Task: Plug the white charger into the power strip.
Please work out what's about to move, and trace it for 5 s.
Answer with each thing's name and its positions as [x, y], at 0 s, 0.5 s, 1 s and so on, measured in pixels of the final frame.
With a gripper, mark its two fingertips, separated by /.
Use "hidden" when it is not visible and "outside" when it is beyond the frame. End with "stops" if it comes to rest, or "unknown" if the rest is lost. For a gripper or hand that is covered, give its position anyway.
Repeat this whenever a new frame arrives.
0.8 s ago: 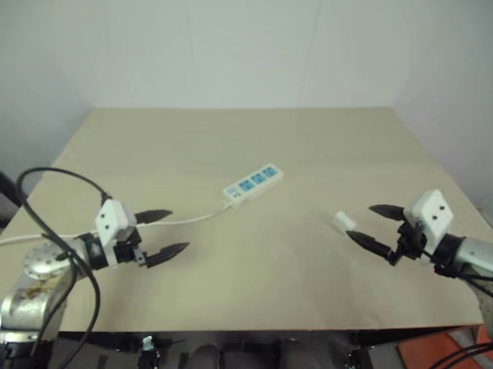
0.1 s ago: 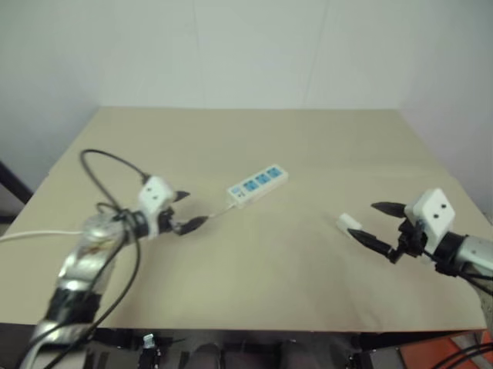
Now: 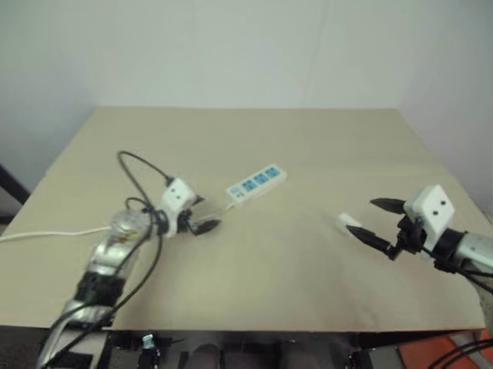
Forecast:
white power strip with blue sockets: [255, 185] [255, 185] [245, 217] [242, 222] [246, 222] [258, 244] [268, 255] stops
white charger: [347, 224] [347, 224] [347, 224] [347, 224] [347, 224] [347, 224] [350, 226] [353, 227] [347, 217] [331, 191] [316, 165]
left gripper: [205, 199]/[222, 221] [221, 211]/[225, 214] [195, 239]/[203, 254] [211, 225]/[223, 248] [221, 219]/[235, 242] [232, 234]/[241, 261] [242, 240]/[247, 270] stops
right gripper: [370, 201]/[345, 225] [367, 201]/[343, 226] [357, 201]/[334, 226] [352, 201]/[331, 227] [350, 201]/[329, 227] [343, 194]/[326, 222] [328, 198]/[320, 213] [327, 211]/[324, 218] [326, 210]/[324, 217] [315, 184]/[312, 191] [305, 159]/[300, 165]

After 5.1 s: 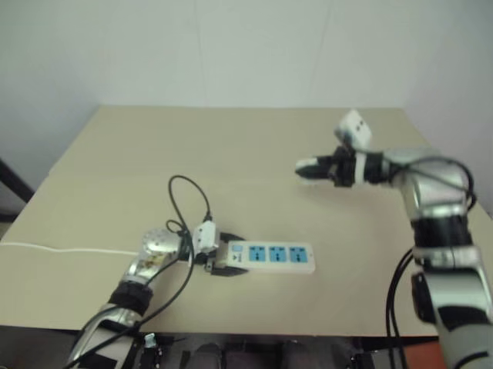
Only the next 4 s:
white power strip with blue sockets: [270, 256] [267, 256] [264, 255] [264, 255] [264, 256] stops
white charger: [309, 171] [278, 203] [246, 234] [248, 239] [249, 243] [249, 245] stops
left gripper: [246, 240]/[249, 271] [242, 240]/[246, 270] [239, 240]/[243, 270] [239, 240]/[243, 270] [238, 242]/[241, 273] [235, 244]/[237, 275] [232, 246]/[233, 278] [212, 237]/[215, 270] [178, 228]/[184, 262]
right gripper: [299, 164]/[294, 171] [270, 194]/[264, 205] [240, 224]/[234, 238] [242, 229]/[237, 243] [246, 233]/[242, 250] [250, 235]/[246, 259] [253, 237]/[251, 268] [292, 227]/[289, 257] [349, 208]/[342, 239]

